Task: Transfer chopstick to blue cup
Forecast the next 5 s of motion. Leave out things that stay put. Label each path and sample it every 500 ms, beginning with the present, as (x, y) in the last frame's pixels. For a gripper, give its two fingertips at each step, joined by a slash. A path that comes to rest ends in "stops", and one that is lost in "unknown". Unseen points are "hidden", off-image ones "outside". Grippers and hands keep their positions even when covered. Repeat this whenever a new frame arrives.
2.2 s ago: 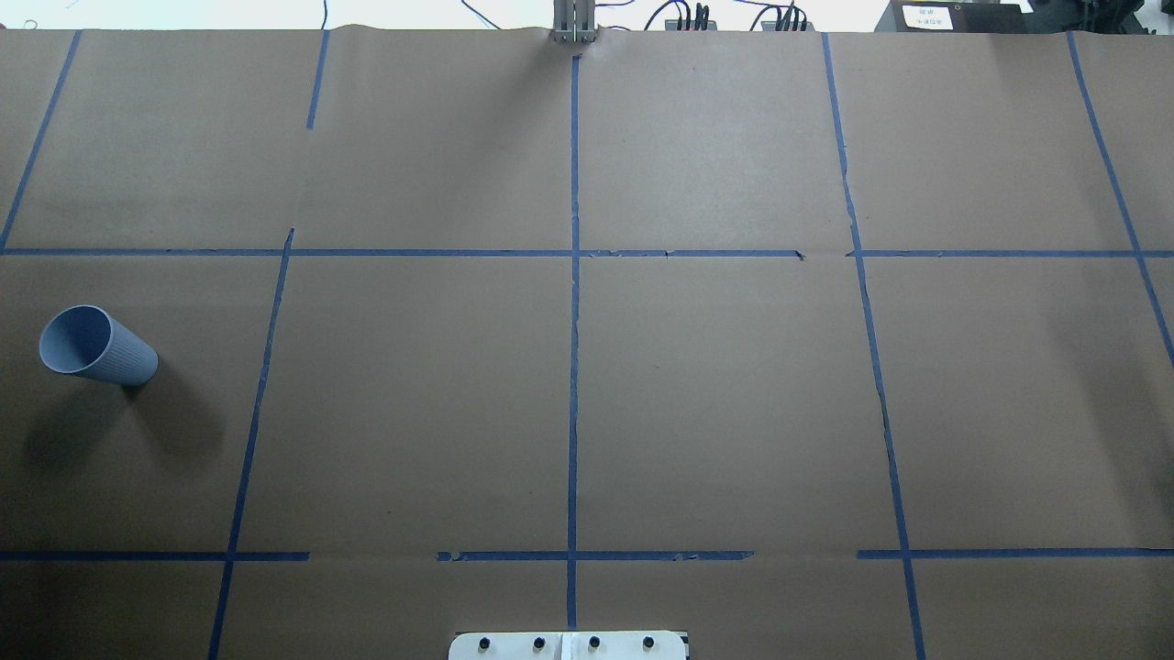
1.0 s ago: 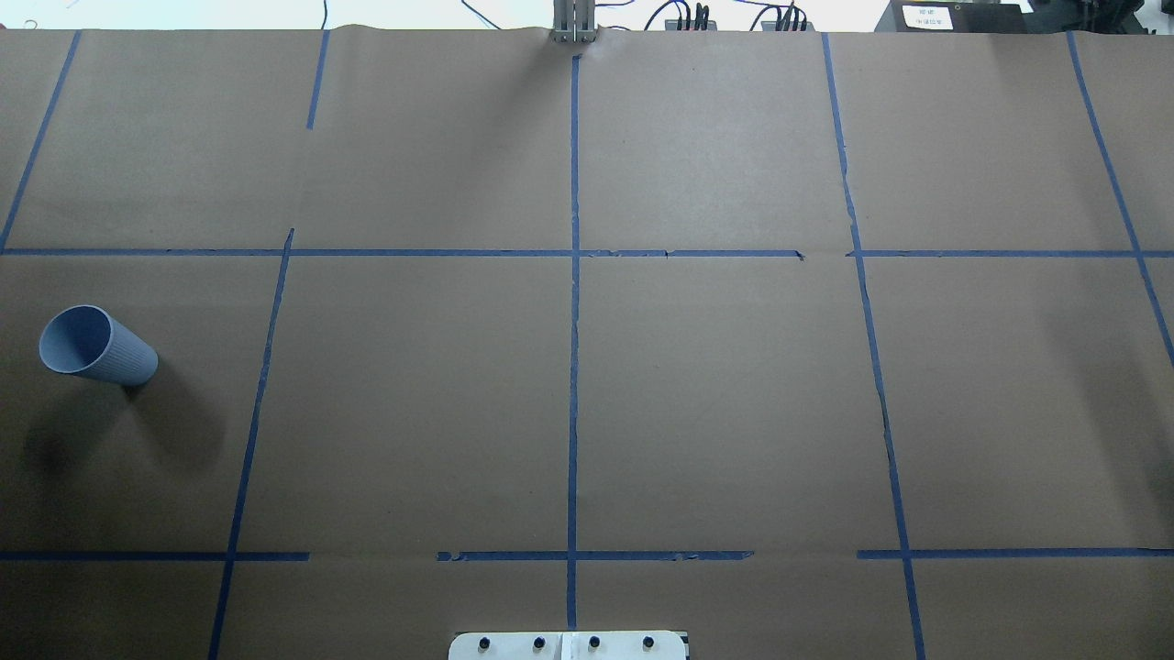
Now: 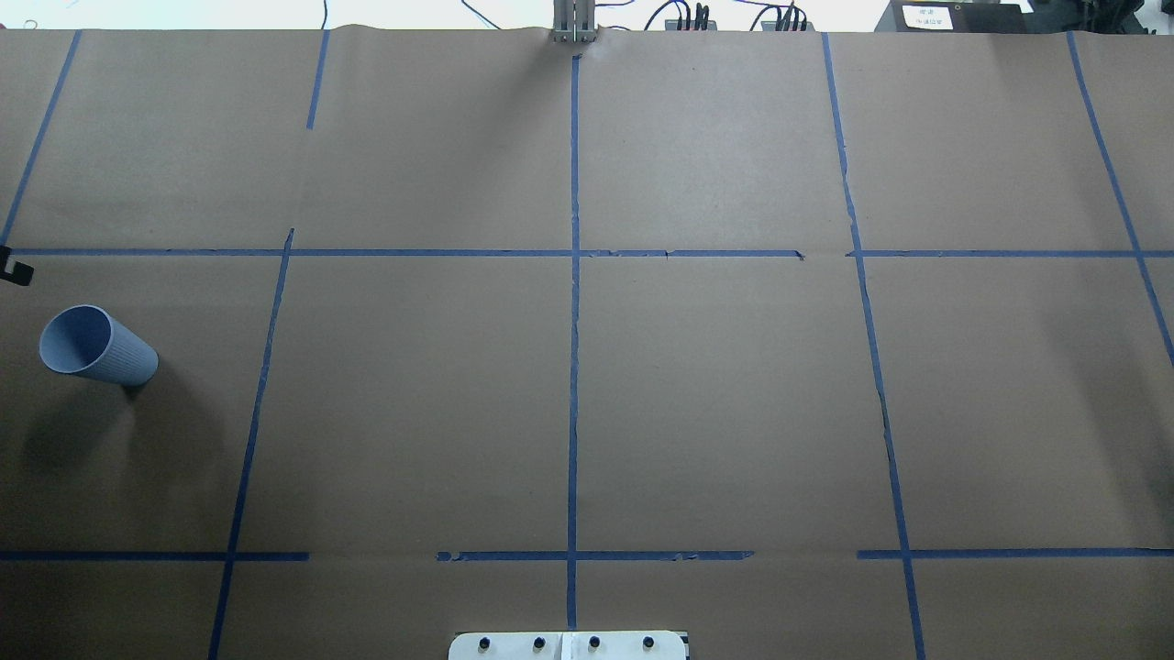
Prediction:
blue cup: (97, 346) (97, 346) (97, 346) (99, 344) (168, 318) (269, 284) (409, 326) (548, 369) (571, 380) stops
robot's left gripper: outside/(25, 274) (11, 311)/(76, 311) (34, 337)/(97, 340) (72, 343)/(82, 343) (93, 331)/(97, 331) (245, 290)/(248, 290) (480, 341)/(483, 341) (537, 379)/(541, 379) (537, 388)/(544, 388) (519, 386)/(560, 381) (386, 337)/(467, 337)

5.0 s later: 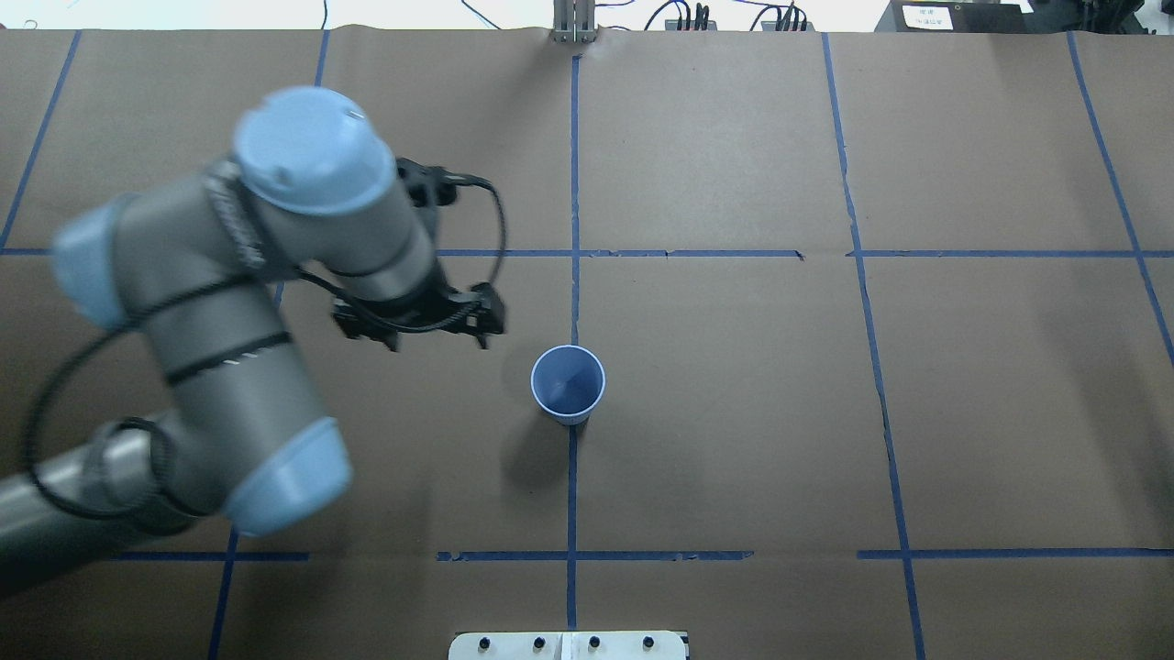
robot's left gripper: (401, 342)/(482, 340) (165, 271)/(247, 285) outside outside outside stops
robot's right gripper: outside outside outside outside outside outside outside outside outside outside (1166, 119)/(1172, 120)

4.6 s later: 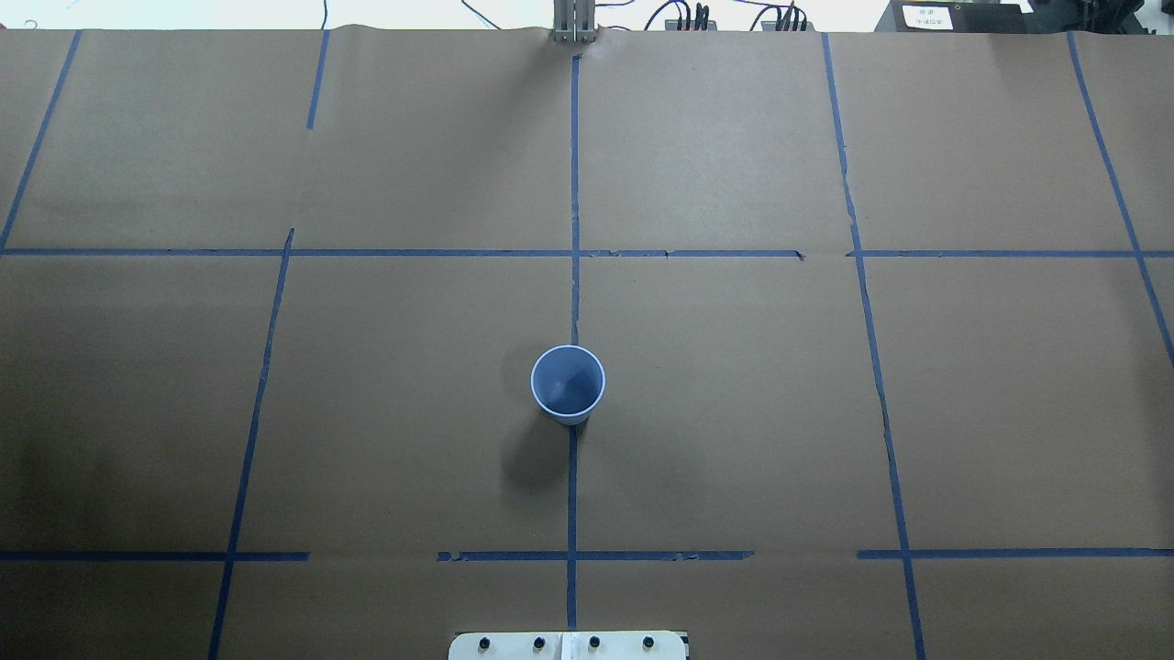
pink chopstick: hidden hidden (894, 239) (737, 262) (633, 286) (592, 316) (588, 337) stops
robot's right gripper: outside (1133, 125)/(1140, 125) (905, 166)/(912, 167) (750, 181)/(758, 183) (629, 208)/(637, 211) (601, 246)/(609, 247) (593, 274)/(601, 275) (581, 283)/(608, 287) (573, 265)/(648, 277) (702, 200)/(783, 201) (905, 166)/(981, 152)

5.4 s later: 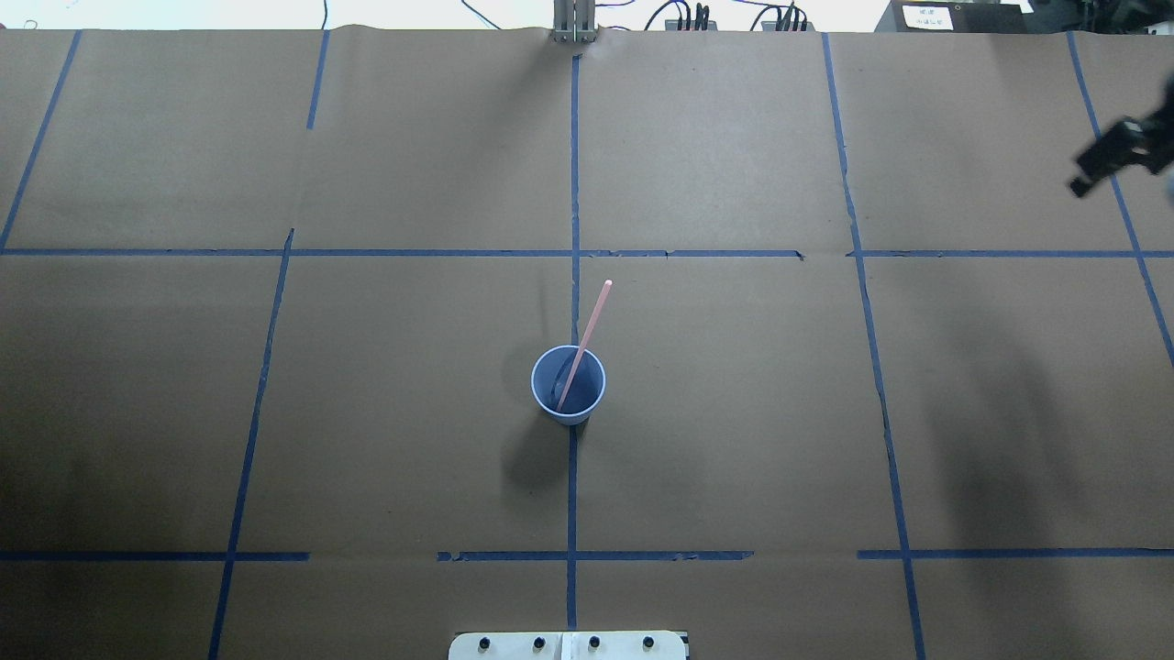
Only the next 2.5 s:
robot's right gripper: (1083, 196)/(1151, 175) outside outside stops

